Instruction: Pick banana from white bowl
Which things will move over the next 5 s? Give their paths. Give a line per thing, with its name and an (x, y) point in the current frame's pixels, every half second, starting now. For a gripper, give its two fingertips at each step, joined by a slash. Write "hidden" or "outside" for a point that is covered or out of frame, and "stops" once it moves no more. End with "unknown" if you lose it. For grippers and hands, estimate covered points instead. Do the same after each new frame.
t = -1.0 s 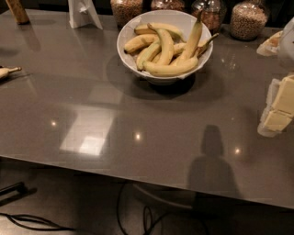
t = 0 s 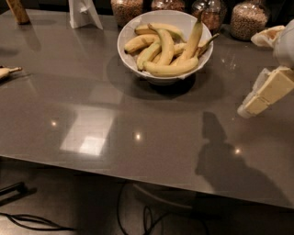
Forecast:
robot gripper with cream fingers: (242, 113)/(253, 39) (217, 84)/(239, 21) (201, 55)/(231, 6) (197, 55)/(224, 8) (192, 54)/(211, 14) (186, 52)/(206, 15) (180, 51)/(202, 15) (176, 50)/(198, 17) (175, 53)/(195, 21) (175, 53)/(194, 23) (178, 47)/(191, 26)

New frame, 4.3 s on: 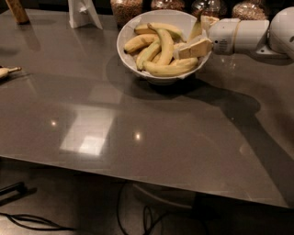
yellow banana with long stem: (192, 42) (191, 42) (189, 43) (188, 42) (190, 43) (191, 42) (194, 39) (196, 36) (199, 32) (204, 33) (208, 35)
robot gripper with cream fingers: (175, 55)/(195, 22) (177, 49)/(192, 25) (180, 44)/(190, 28) (181, 39)/(187, 30) (183, 39)/(189, 30) (187, 35)/(192, 26) (191, 29)/(196, 20) (195, 23)/(201, 13) (198, 16)/(205, 7) (204, 16)/(211, 8) (209, 18)/(216, 11)

